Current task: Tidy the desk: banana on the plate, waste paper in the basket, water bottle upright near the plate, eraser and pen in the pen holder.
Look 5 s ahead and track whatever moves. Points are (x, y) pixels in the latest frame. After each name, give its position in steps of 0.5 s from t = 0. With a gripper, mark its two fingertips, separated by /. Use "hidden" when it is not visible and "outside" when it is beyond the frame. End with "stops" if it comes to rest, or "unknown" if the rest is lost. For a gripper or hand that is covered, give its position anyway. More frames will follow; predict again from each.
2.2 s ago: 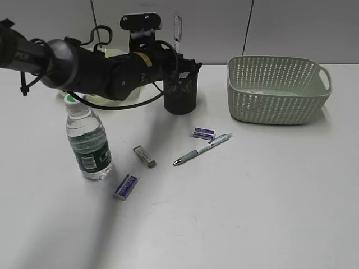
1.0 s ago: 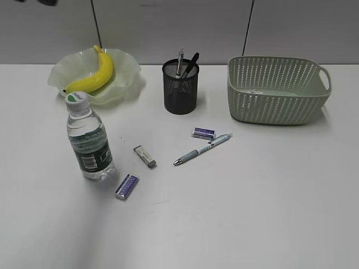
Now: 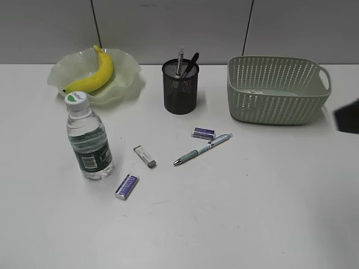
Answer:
light blue pen with grey grip: (203, 149) (203, 149) (203, 149) (202, 149) (197, 128) (198, 33) (188, 46) (183, 65) (181, 71) stops
purple and white eraser: (204, 133) (204, 133) (204, 133) hidden (177, 123) stops
robot's right gripper: (345, 121)/outside (194, 148)/(232, 157) (178, 136)/(207, 149) (185, 153)/(202, 160) (191, 144)/(196, 146) (194, 23)/(200, 24) (187, 47)/(192, 46) (178, 53)/(200, 52) (208, 47)/(236, 36) (313, 113)/(328, 104) outside

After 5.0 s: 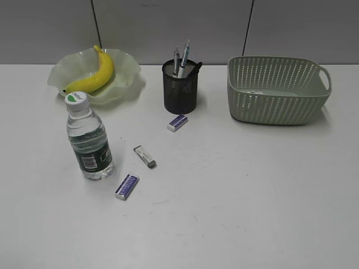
purple and white eraser: (127, 187) (127, 187) (127, 187) (127, 187) hidden hidden (183, 72) hidden hidden hidden hidden
water bottle with green label: (89, 138) (89, 138) (89, 136) (90, 129) stops
robot's left gripper: outside outside (102, 170)/(119, 181) (124, 178)/(143, 190) (128, 182)/(135, 187) (171, 115)/(179, 119) (181, 41)/(189, 42) (177, 48)/(191, 50) (147, 5)/(169, 6) outside outside

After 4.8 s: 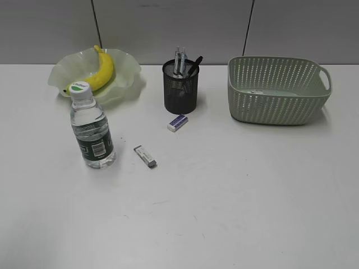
grey and white eraser: (145, 156) (145, 156) (145, 156) (145, 156) (148, 154) (163, 115) (181, 60) (185, 61) (182, 83) (181, 92) (181, 92)
robot's right gripper: outside outside (189, 109)/(208, 96) (138, 145)/(157, 133) (143, 167)/(154, 160) (158, 131)/(164, 127) (186, 58)/(193, 54) (178, 58)/(185, 56) (182, 68)/(198, 64) (208, 33)/(228, 26) (322, 102)/(342, 91)

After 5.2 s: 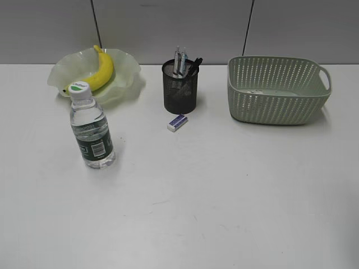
purple and white eraser: (177, 123) (177, 123) (177, 123) (177, 123) hidden hidden hidden (173, 66) hidden hidden hidden
robot's left gripper: outside outside (92, 95)/(112, 101) (169, 98)/(189, 106) (174, 120)/(190, 130) (179, 115)/(185, 119) (180, 41)/(187, 43) (168, 54)/(182, 56) (140, 8)/(163, 12) outside outside

